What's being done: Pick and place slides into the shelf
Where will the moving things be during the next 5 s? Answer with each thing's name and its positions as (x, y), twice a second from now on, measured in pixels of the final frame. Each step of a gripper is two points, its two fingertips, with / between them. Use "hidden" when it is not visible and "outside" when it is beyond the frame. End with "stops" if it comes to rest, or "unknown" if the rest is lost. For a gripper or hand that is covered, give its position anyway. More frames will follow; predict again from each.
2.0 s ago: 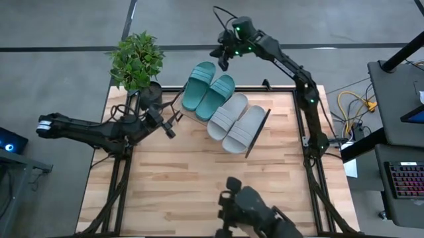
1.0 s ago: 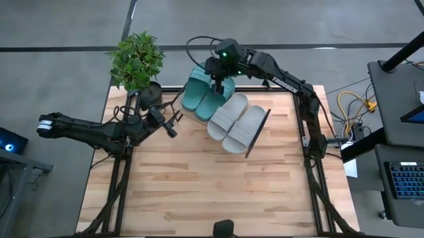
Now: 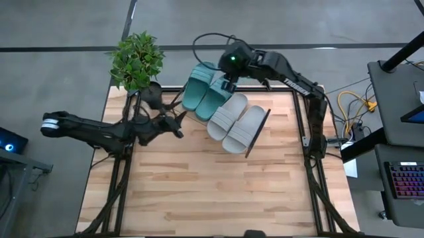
robot's left gripper: (181, 103)/(186, 110) (199, 89)/(201, 96) (204, 83)/(204, 90) (202, 80)/(202, 87) (202, 83)/(202, 90) (201, 81)/(200, 88) (202, 79)/(200, 87) (201, 79)/(198, 86) (200, 74)/(197, 81) (201, 72)/(199, 79) (204, 75)/(202, 78)
robot's right gripper: (223, 72)/(225, 66) (240, 68)/(242, 62) (256, 63)/(258, 57) (258, 64)/(260, 59) (259, 63)/(261, 58) (257, 66)/(259, 61) stops

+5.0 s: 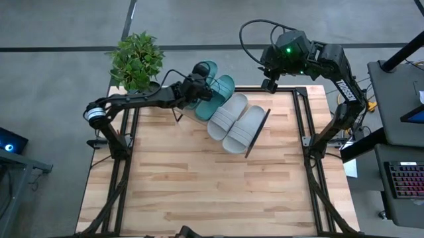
robot's left gripper: (204, 75)/(202, 78) (205, 77)/(205, 77) (207, 82)/(207, 82) (207, 85)/(206, 87) (202, 84)/(201, 92) (204, 104)/(203, 114) (195, 114)/(195, 115) (176, 124)/(176, 125) (169, 129)/(169, 130) (164, 131)/(164, 131) (168, 135)/(168, 135)
robot's right gripper: (259, 68)/(260, 64) (259, 68)/(261, 65) (260, 68)/(261, 65) (260, 68)/(261, 65) (260, 68)/(261, 65) (255, 75)/(256, 71) (255, 89)/(255, 85) (257, 101)/(258, 98) (257, 106)/(258, 103) (258, 109)/(259, 106) (252, 124)/(252, 121)

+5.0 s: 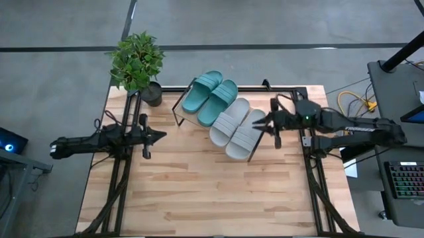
robot's right gripper: (252, 124)/(252, 121) (260, 137)/(260, 135) (272, 142)/(272, 140) (269, 147)/(269, 145) (268, 149)/(268, 147) (268, 146)/(268, 146) stops

